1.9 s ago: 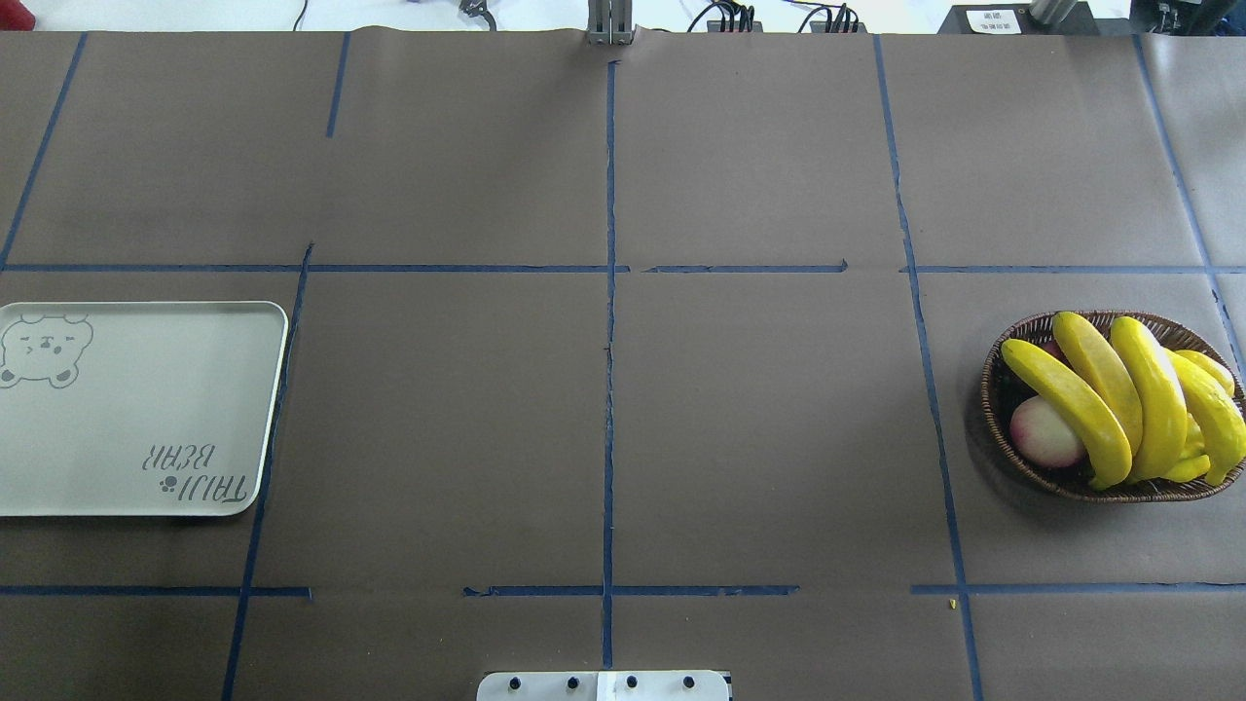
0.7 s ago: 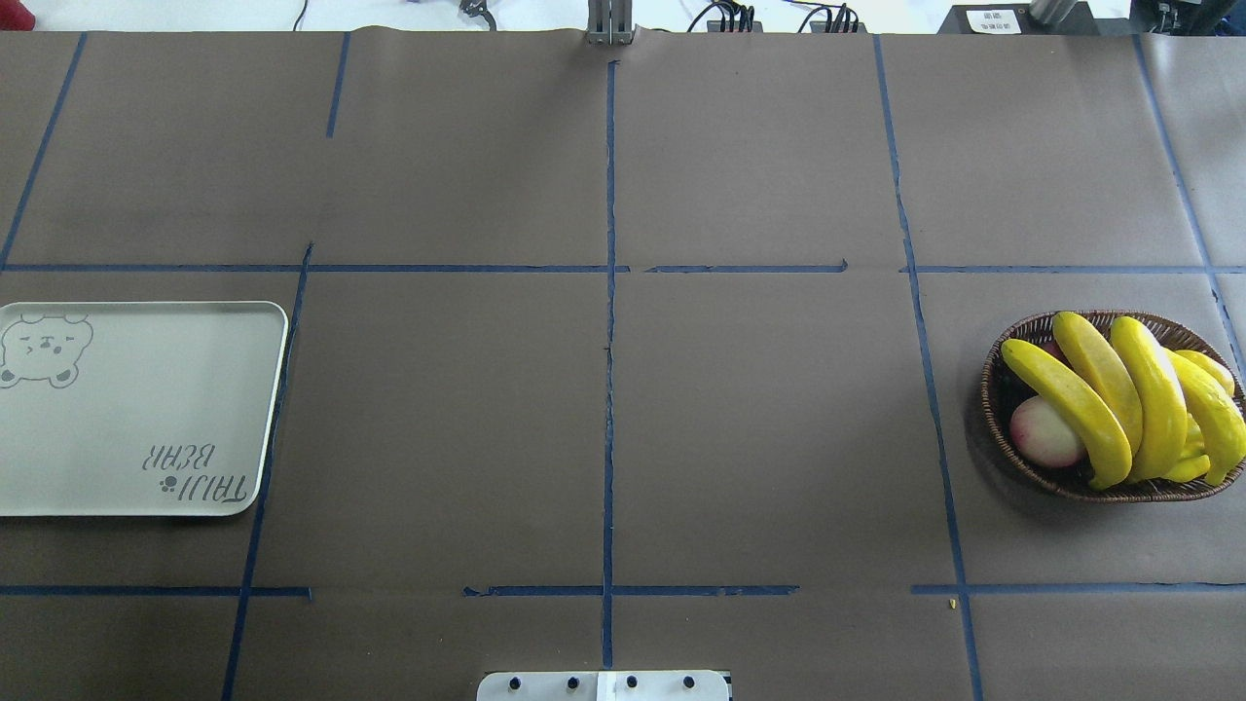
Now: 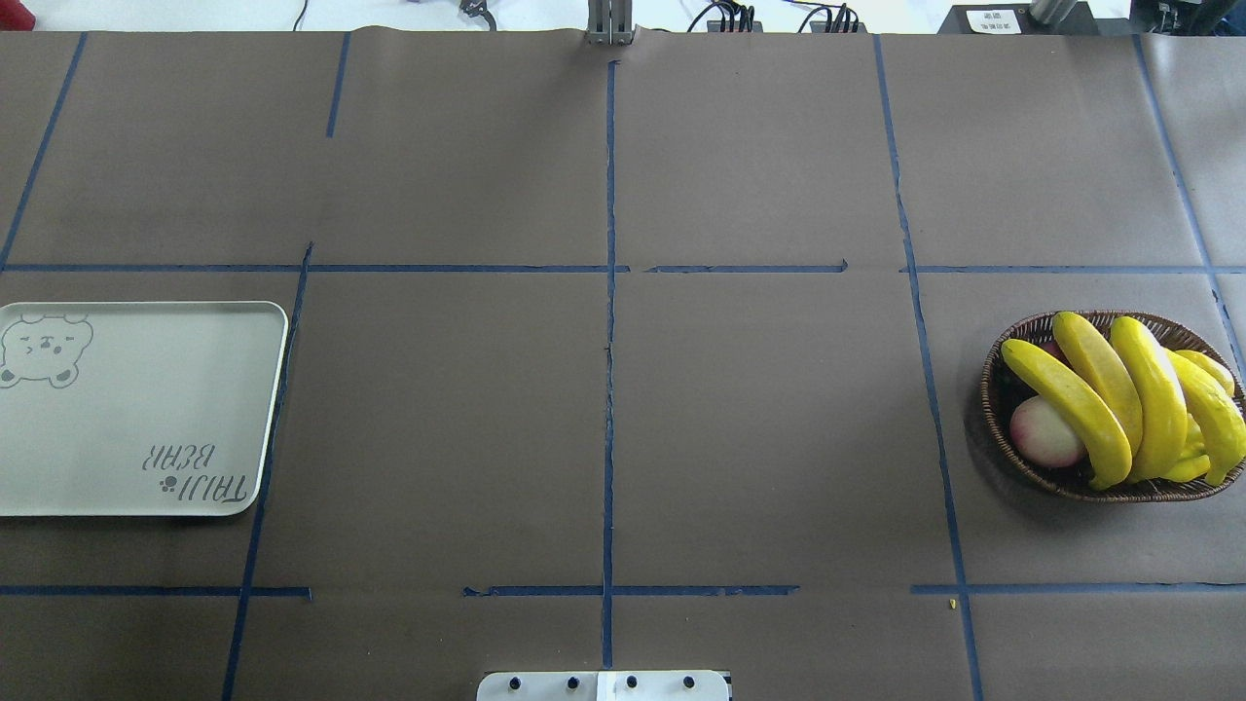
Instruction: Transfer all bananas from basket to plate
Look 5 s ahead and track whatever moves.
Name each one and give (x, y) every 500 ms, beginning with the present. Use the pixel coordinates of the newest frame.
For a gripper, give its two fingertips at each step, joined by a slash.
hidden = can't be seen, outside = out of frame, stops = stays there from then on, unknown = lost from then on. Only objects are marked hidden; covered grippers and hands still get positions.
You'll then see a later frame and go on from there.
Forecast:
yellow banana: (1073, 407) (1073, 407) (1073, 407) (1073, 407) (1073, 407) (1073, 407) (1074, 403) (1051, 372) (946, 348) (790, 391) (635, 435)
robot's left gripper: outside outside outside outside outside outside outside outside outside (91, 181)/(153, 151) (349, 224)/(409, 180)
robot's right gripper: outside (1222, 261)/outside (1091, 354)/(1165, 342) (1063, 424)/(1128, 398) (1062, 443)/(1125, 416) (1067, 443)/(1120, 420) (1077, 436)/(1101, 425) (1081, 413)/(1105, 404) (930, 352)/(956, 354) (765, 376)/(791, 381) (621, 472)/(648, 474)

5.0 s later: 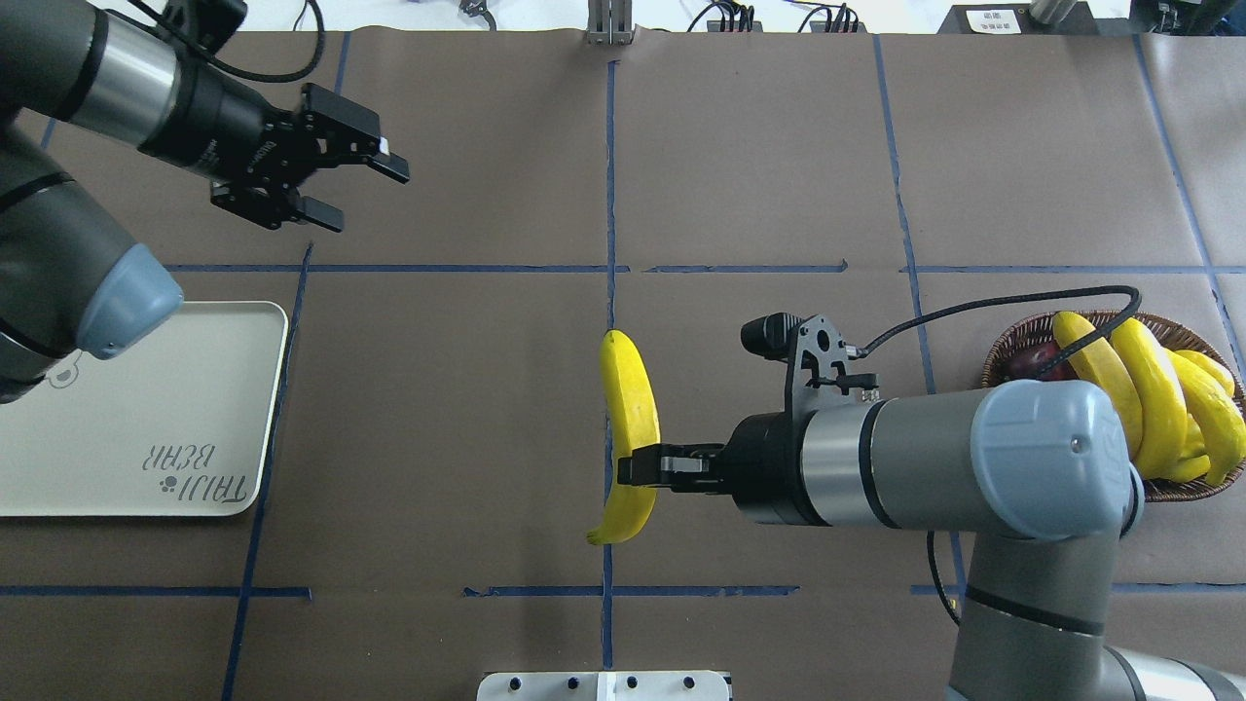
yellow banana: (631, 436) (612, 438) (588, 440) (588, 438) (590, 438) (573, 448) (436, 349) (175, 335) (39, 376) (30, 386) (25, 391)
robot's left gripper: (353, 225)/(414, 182) (473, 294)/(541, 246) (550, 381)/(620, 338) (559, 404)/(631, 363) (589, 411)/(620, 394) (576, 408)/(601, 393) (438, 310)/(459, 297) (172, 309)/(195, 302) (39, 361)/(65, 355) (11, 376)/(47, 369) (5, 353)/(82, 342)
robot's right gripper: (619, 473)/(646, 475) (586, 485)/(614, 486) (577, 478)/(606, 480) (578, 475)/(606, 477) (577, 469)/(606, 470) (565, 450)/(638, 457) (637, 384)/(715, 401) (775, 325)/(852, 345) (862, 342)/(938, 350) (896, 336)/(973, 344) (1021, 355)/(1099, 350)

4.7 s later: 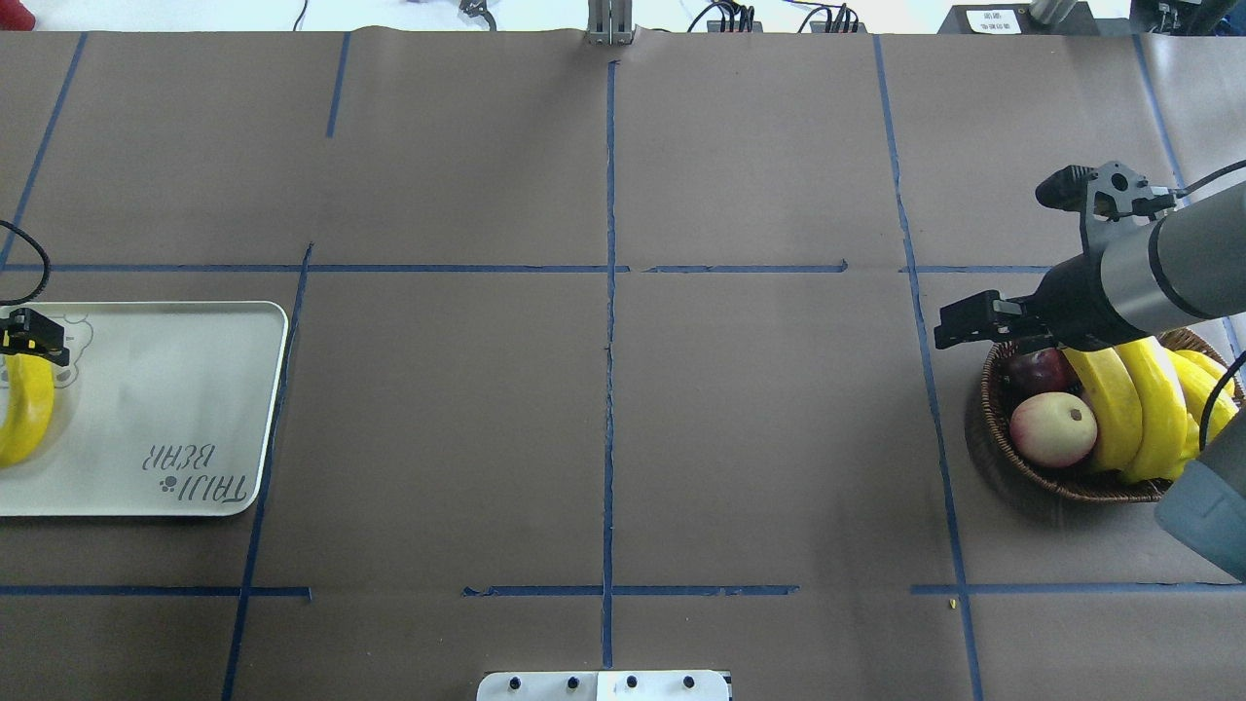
yellow banana: (1211, 413) (1211, 413) (1211, 413) (1211, 413) (1211, 413) (1212, 411) (1215, 408) (1218, 385) (1219, 348) (1176, 264) (989, 252)
robot's left gripper: outside/(63, 359) (24, 332)/(99, 318) (75, 301)/(150, 277) (88, 301)/(161, 275) (90, 300)/(164, 275) (91, 299)/(165, 274) (92, 297)/(165, 272) (93, 296)/(166, 271) (95, 296)/(168, 268) (154, 294)/(226, 263) (296, 302)/(364, 263)
robot's right gripper: (940, 341)/(1018, 346) (1126, 364)/(1203, 351) (1233, 397)/outside (1217, 424)/outside (1210, 436)/outside (1210, 435)/outside (1210, 434)/(1241, 423) (1219, 421)/(1244, 412) outside (1203, 310)/(1228, 309) (1006, 263)/(1032, 272)

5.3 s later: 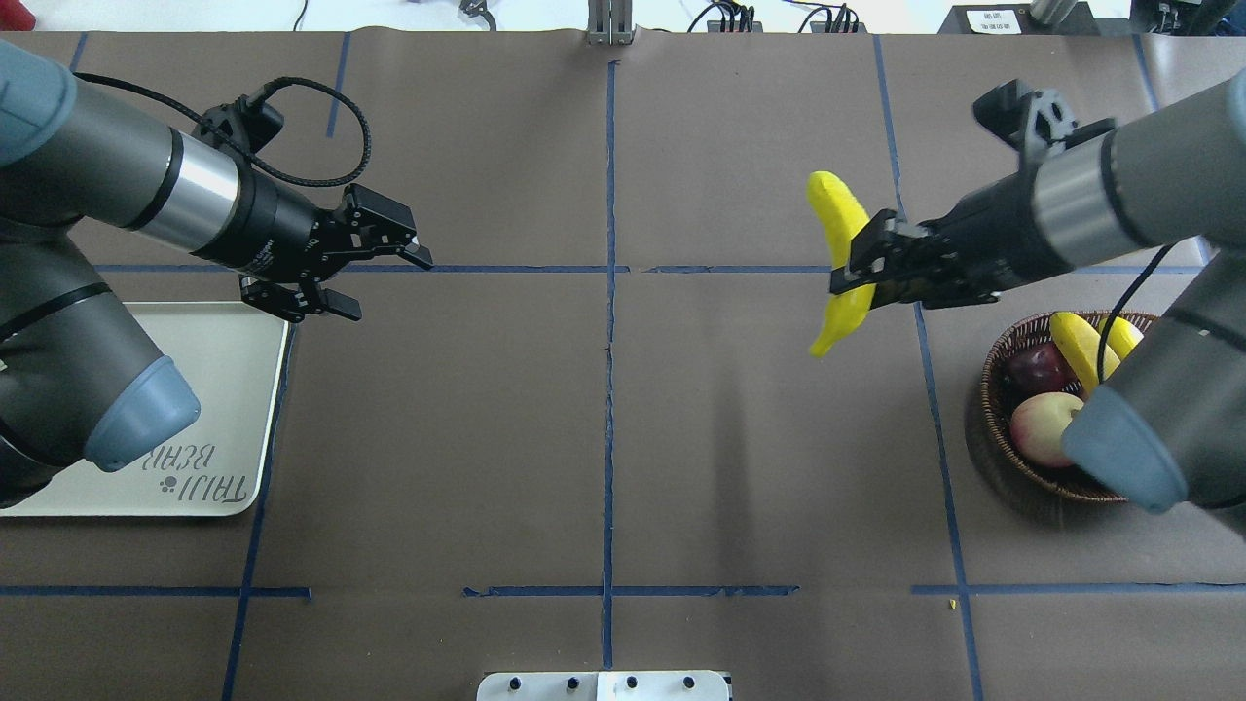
yellow banana: (847, 259) (732, 323) (662, 373) (643, 390) (637, 395) (637, 384) (559, 361) (445, 336) (244, 370) (112, 394) (81, 386)
robot's left gripper: (359, 308)/(424, 262) (452, 297)/(514, 239) (549, 310)/(611, 251) (597, 354)/(658, 295) (626, 381)/(674, 337) (636, 358)/(658, 335) (606, 328)/(626, 304) (443, 311)/(464, 293) (242, 357)/(267, 346) (123, 375)/(152, 366) (88, 367)/(117, 360)
robot's right gripper: (838, 287)/(866, 299) (706, 370)/(733, 381) (639, 424)/(666, 432) (621, 438)/(649, 445) (620, 438)/(647, 445) (617, 438)/(653, 447) (617, 430)/(686, 447) (703, 378)/(775, 402) (792, 371)/(875, 385) (810, 366)/(895, 378) (810, 364)/(894, 377)

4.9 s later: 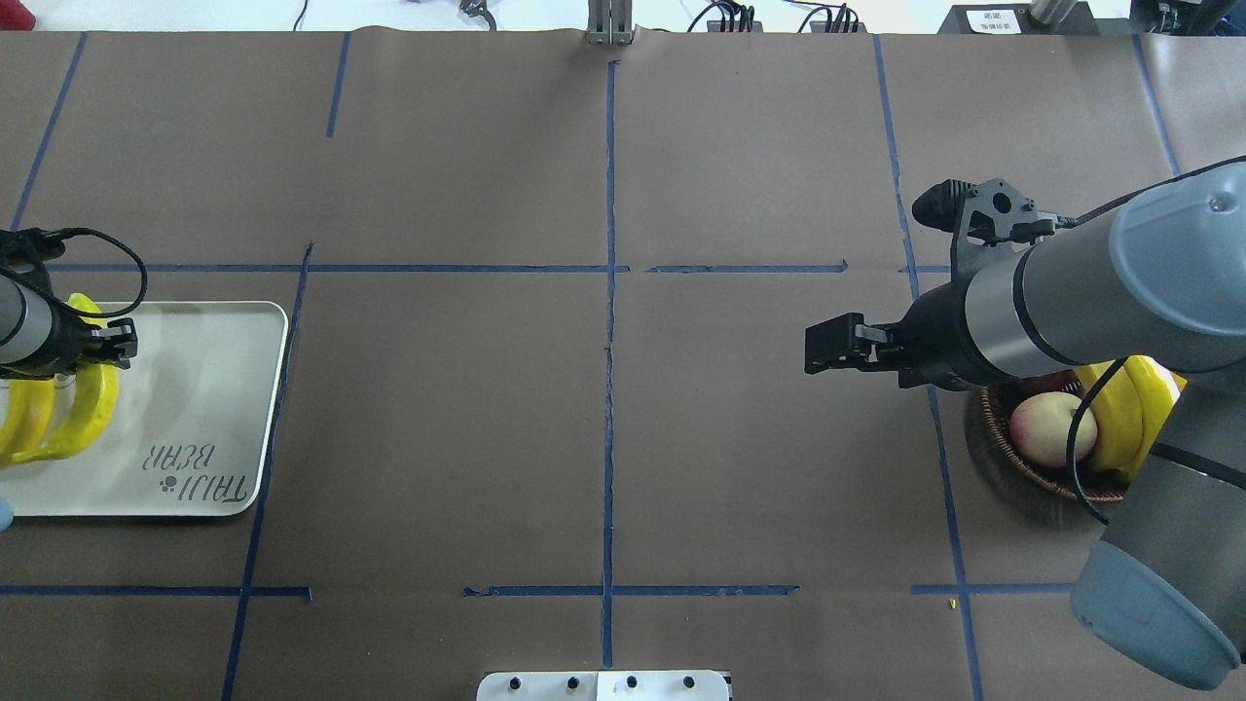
yellow banana: (1153, 395) (1153, 395) (1153, 395) (1153, 395) (1153, 395) (1153, 395) (1153, 395) (1157, 396) (1162, 397) (1181, 386) (1157, 343)
robot's left gripper: (93, 368)/(122, 361) (75, 362)/(108, 357) (63, 343)/(146, 333) (174, 327)/(249, 304) (252, 331)/(322, 301) (282, 327)/(349, 296) (289, 326)/(355, 293) (290, 328)/(356, 295) (291, 328)/(356, 295) (293, 328)/(358, 295) (306, 326)/(371, 293)
robot's right gripper: (810, 365)/(894, 377) (813, 364)/(898, 377) (888, 379)/(973, 382) (1053, 408)/(1134, 395) (1146, 407)/(1219, 405) (1141, 395)/(1213, 398) (1134, 400)/(1196, 402) (1132, 411)/(1190, 413) (1147, 418)/(1181, 418) (1186, 393)/(1213, 396) (1160, 355)/(1183, 359)

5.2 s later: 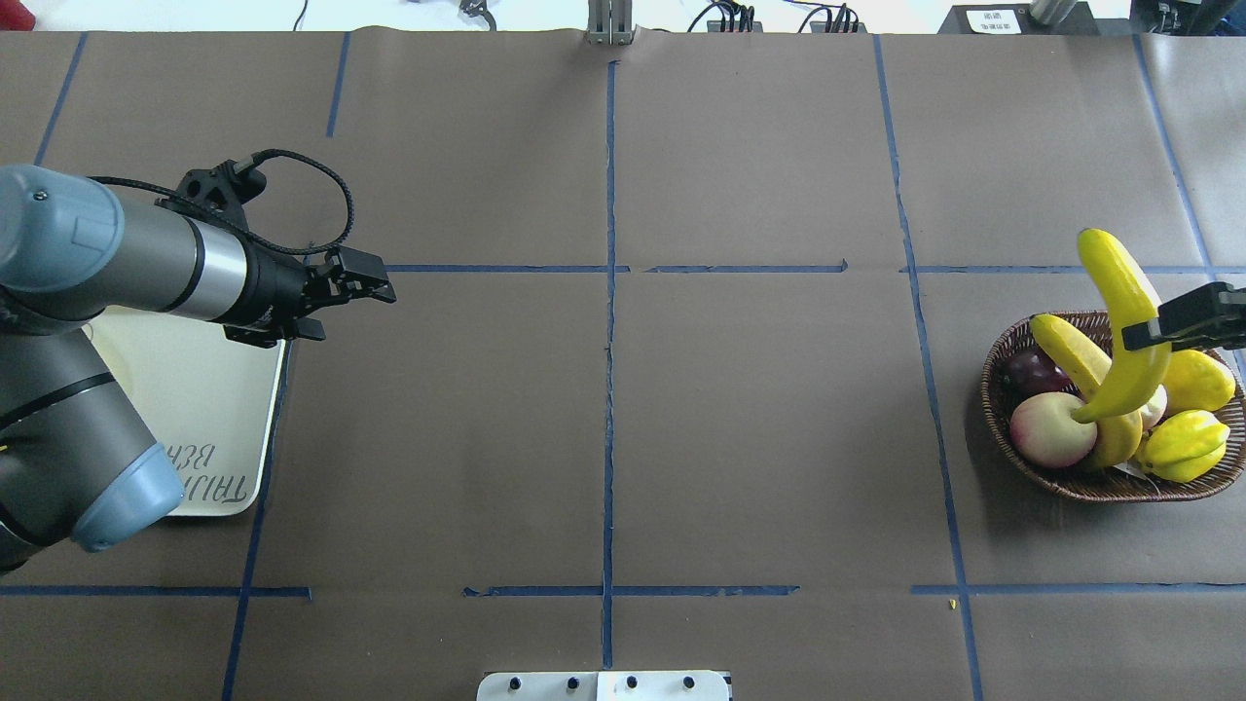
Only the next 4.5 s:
yellow banana: (1131, 327) (938, 303) (748, 368) (712, 401) (691, 419) (691, 419) (691, 417) (667, 383) (435, 334) (239, 378)
robot's left gripper: (325, 329)/(389, 295) (415, 328)/(466, 283) (519, 317)/(572, 269) (601, 353)/(660, 304) (648, 372)/(709, 325) (682, 397)/(725, 366) (693, 393)/(717, 376) (652, 335)/(675, 317) (428, 298)/(451, 281) (218, 363)/(242, 349)
robot's right gripper: (1121, 341)/(1144, 345) (925, 308)/(947, 317) (738, 391)/(760, 397) (689, 436)/(713, 439) (683, 439)/(706, 443) (683, 439)/(706, 443) (679, 435)/(723, 441) (693, 420)/(749, 430) (756, 382)/(810, 396) (804, 356)/(864, 366)

